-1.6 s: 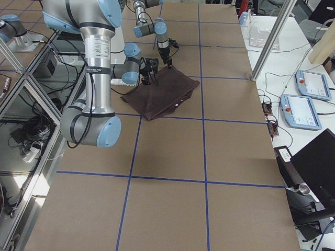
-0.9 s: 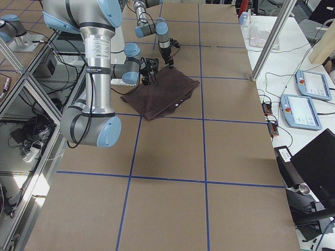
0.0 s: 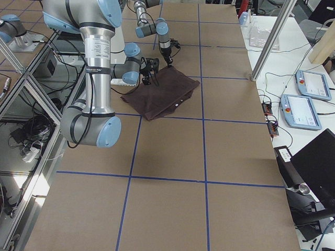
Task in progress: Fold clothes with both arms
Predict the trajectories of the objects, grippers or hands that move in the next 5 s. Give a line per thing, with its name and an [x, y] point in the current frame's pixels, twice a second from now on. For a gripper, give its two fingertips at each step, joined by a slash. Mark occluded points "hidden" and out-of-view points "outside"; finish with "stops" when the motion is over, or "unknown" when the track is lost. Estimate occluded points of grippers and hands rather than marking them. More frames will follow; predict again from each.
dark brown shirt: [160, 93] [172, 86] [183, 79] [191, 76] stops
robot's left gripper: [169, 67]/[169, 67] [179, 63]/[179, 63] [202, 58]/[202, 58] [217, 59]/[217, 59] [220, 59]/[222, 61] [218, 51]/[222, 57] [211, 43]/[214, 48] [208, 42]/[211, 47] stops
robot's right gripper: [151, 72]/[150, 84] [152, 72]/[150, 84] [153, 72]/[151, 84] [153, 72]/[152, 84] [154, 71]/[153, 83] [162, 74]/[160, 85] [170, 75]/[169, 84] [167, 78]/[167, 86] [164, 80]/[164, 88] [163, 83]/[163, 90] [164, 87]/[164, 94]

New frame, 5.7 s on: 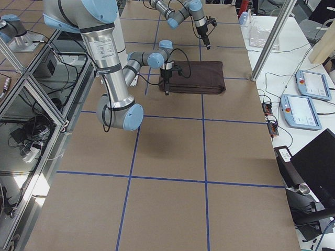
robot's left gripper: [205, 45]/[208, 50] [205, 45]/[208, 50] [205, 45]/[208, 50] [205, 45]/[208, 50] [205, 45]/[208, 50] [205, 45]/[208, 50] [205, 45]/[208, 50] [205, 45]/[207, 50] [205, 45]/[207, 50] [203, 46]/[206, 50] [183, 50]/[187, 53]
robot's right gripper: [165, 89]/[166, 96] [169, 81]/[171, 88] [167, 80]/[169, 87] [167, 81]/[168, 86] [167, 82]/[168, 85] [167, 82]/[168, 83] [168, 82]/[168, 83] [168, 89]/[168, 89] [167, 89]/[168, 93] [176, 78]/[178, 87] [178, 72]/[179, 81]

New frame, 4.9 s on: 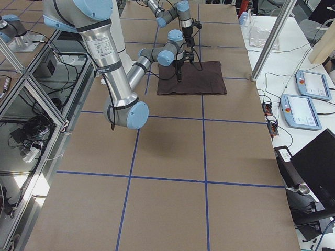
robot's left gripper: [190, 48]/[193, 51] [165, 59]/[169, 63] [160, 61]/[164, 65] [159, 61]/[164, 65] [159, 62]/[163, 66] [161, 65]/[162, 65] [161, 63]/[161, 63] stops
robot's right gripper: [178, 73]/[179, 82] [178, 69]/[178, 79] [178, 69]/[178, 79] [178, 69]/[178, 79] [178, 69]/[178, 79] [178, 69]/[178, 79] [177, 69]/[177, 79] [168, 69]/[163, 78] [162, 75]/[155, 83] [163, 80]/[155, 87] [163, 79]/[155, 85]

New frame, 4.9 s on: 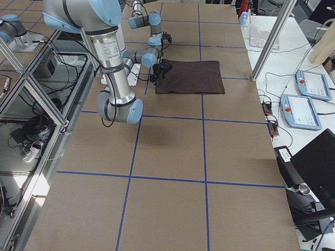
robot's right gripper: [163, 79]/[155, 85] [163, 81]/[156, 87] [163, 82]/[155, 88] [162, 84]/[154, 90] [161, 84]/[154, 90] [161, 84]/[156, 89] [162, 84]/[158, 87] [162, 83]/[162, 83] [163, 82]/[162, 84] [167, 80]/[161, 86] [167, 83]/[160, 89]

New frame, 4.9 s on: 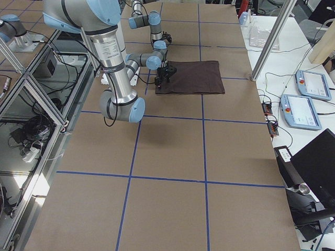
dark brown shirt: [189, 77] [189, 77] [189, 77] [189, 77] [189, 78] [188, 78] [187, 77] [185, 77] [182, 76] [177, 74] [183, 75]
robot's left gripper: [161, 62]/[161, 62] [161, 61]/[161, 62] [161, 61]/[161, 61] [161, 61]/[161, 61] [161, 61]/[161, 61] [161, 61]/[161, 61] [161, 61]/[161, 61] [160, 59]/[160, 59] [150, 52]/[150, 52] [151, 50]/[151, 50] [174, 50]/[174, 50]
robot's right gripper: [168, 83]/[160, 89] [167, 83]/[160, 89] [167, 85]/[159, 91] [166, 85]/[159, 90] [165, 86]/[160, 89] [164, 85]/[161, 88] [163, 85]/[163, 86] [161, 81]/[161, 82] [153, 74]/[152, 74] [158, 72]/[158, 73] [181, 75]/[180, 75]

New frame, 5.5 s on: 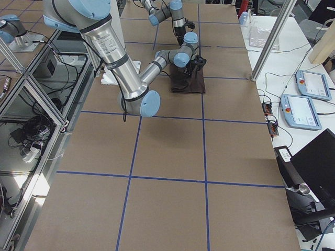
robot's left gripper: [184, 53]/[184, 53] [204, 55]/[205, 56] [211, 49]/[215, 52] [207, 42]/[211, 45] [207, 41]/[210, 44] [207, 41]/[210, 44] [207, 40]/[210, 43] [208, 25]/[209, 28] outside outside outside
robot's right gripper: [190, 76]/[189, 76] [202, 79]/[200, 81] [213, 75]/[208, 83] [204, 73]/[200, 80] [197, 75]/[193, 82] [199, 81]/[196, 87] [213, 94]/[211, 101] [227, 102]/[228, 111] [222, 131]/[226, 146] [204, 147]/[206, 165] [196, 149]/[197, 167]

